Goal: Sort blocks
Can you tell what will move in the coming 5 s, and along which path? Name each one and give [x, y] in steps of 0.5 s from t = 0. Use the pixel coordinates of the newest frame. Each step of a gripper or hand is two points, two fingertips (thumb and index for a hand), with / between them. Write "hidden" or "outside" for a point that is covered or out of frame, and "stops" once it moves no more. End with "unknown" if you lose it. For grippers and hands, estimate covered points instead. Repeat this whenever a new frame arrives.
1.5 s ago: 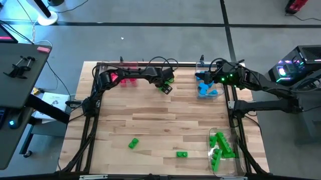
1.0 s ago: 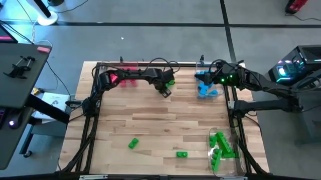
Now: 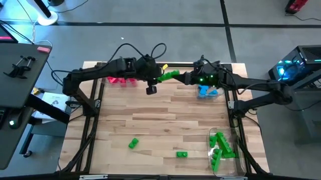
long green block: [169, 75] [171, 76] [173, 77] [171, 73] [171, 66] [179, 58] [185, 60] [191, 61] [197, 73] [207, 122] [224, 149]
robot's left gripper: [160, 76]/[161, 79] [165, 78]/[165, 81] [165, 77]/[166, 83] [163, 73]/[164, 78] [163, 69]/[164, 72] [172, 65]/[174, 68] [178, 69]/[180, 72] [174, 67]/[178, 75] [150, 55]/[156, 61] [154, 64]/[159, 69] [152, 61]/[157, 65]
robot's right gripper: [175, 76]/[178, 75] [173, 76]/[176, 76] [176, 75]/[176, 75] [176, 71]/[176, 71] [175, 69]/[177, 69] [178, 60]/[181, 60] [178, 59]/[181, 60] [181, 58]/[182, 58] [190, 68]/[190, 68] [201, 124]/[201, 124] [224, 155]/[224, 155]

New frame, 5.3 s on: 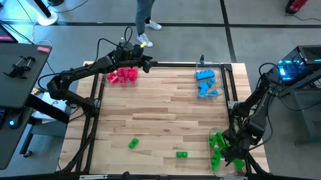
small green block: [133, 143] [133, 143] [133, 143] [133, 143] [133, 143] [134, 143] [133, 142] [140, 139] [147, 134] [150, 128] [153, 122]
robot's left gripper: [153, 58]/[157, 62] [154, 60]/[158, 64] [143, 117]/[144, 121] [125, 138]/[131, 144] [129, 136]/[135, 142] [128, 142]/[135, 148] [128, 141]/[132, 144] [141, 138]/[142, 141] [150, 132]/[150, 136] [156, 120]/[156, 123] [156, 120]/[156, 125]
robot's right gripper: [232, 157]/[233, 156] [232, 161]/[237, 156] [207, 146]/[209, 140] [186, 138]/[186, 133] [171, 151]/[170, 146] [167, 162]/[167, 156] [168, 164]/[168, 156] [160, 150]/[160, 143] [153, 128]/[153, 120] [151, 123]/[151, 115] [151, 117]/[151, 116]

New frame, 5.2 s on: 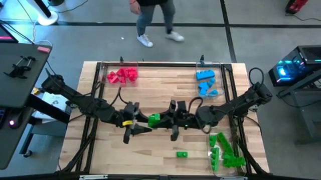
long green block: [234, 161] hidden hidden hidden hidden [226, 163] stops
small green block: [154, 120] [191, 131] [221, 140] [221, 143] [218, 145] [216, 148] stops
robot's left gripper: [155, 121]/[153, 128] [135, 116]/[136, 124] [139, 130]/[140, 136] [140, 130]/[141, 135] [140, 130]/[141, 136] [140, 130]/[140, 135] [140, 130]/[140, 135] [140, 130]/[141, 135] [142, 132]/[143, 138] [142, 134]/[143, 139] [142, 143]/[141, 148]
robot's right gripper: [153, 117]/[153, 117] [182, 131]/[182, 131] [227, 164]/[227, 164] [228, 160]/[232, 157] outside/[220, 174] [182, 164]/[183, 157] [177, 169]/[179, 162] [184, 162]/[187, 154] [183, 159]/[183, 150] [182, 155]/[182, 147] [183, 153]/[183, 152]

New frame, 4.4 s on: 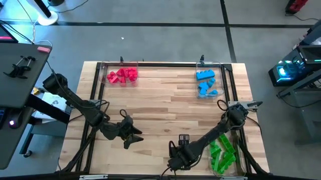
robot's left gripper: [142, 134]/[143, 139] [142, 139]/[142, 144] [144, 143]/[141, 148] [148, 135]/[147, 139] [151, 129]/[150, 133] [156, 117]/[155, 122] [142, 110]/[139, 116] [128, 105]/[124, 109] [129, 107]/[128, 112] [130, 110]/[129, 115] [125, 104]/[122, 109]
robot's right gripper: [182, 155]/[182, 147] [183, 155]/[183, 150] [192, 142]/[192, 142] [227, 142]/[227, 142] [228, 146]/[231, 141] [204, 148]/[206, 142] [177, 122]/[181, 118] [173, 110]/[178, 108] stops

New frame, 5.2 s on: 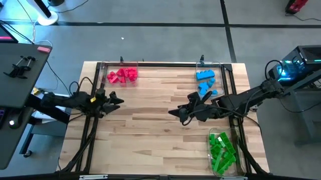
robot's left gripper: [124, 102]/[121, 107] [125, 101]/[122, 105] [125, 101]/[122, 106] [125, 101]/[122, 105] [125, 101]/[122, 105] [125, 101]/[122, 106] [125, 101]/[122, 106] [125, 101]/[123, 106] [127, 95]/[127, 103] stops
robot's right gripper: [173, 110]/[177, 107] [179, 115]/[181, 111] [199, 110]/[199, 109] [201, 106]/[201, 106] stops

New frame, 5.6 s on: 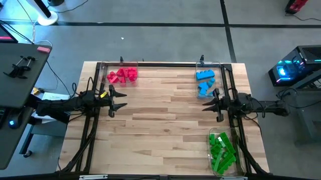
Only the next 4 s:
human hand: outside outside outside outside outside outside [1, 140]/[14, 134] [2, 125]/[13, 117] [2, 118]/[13, 109]

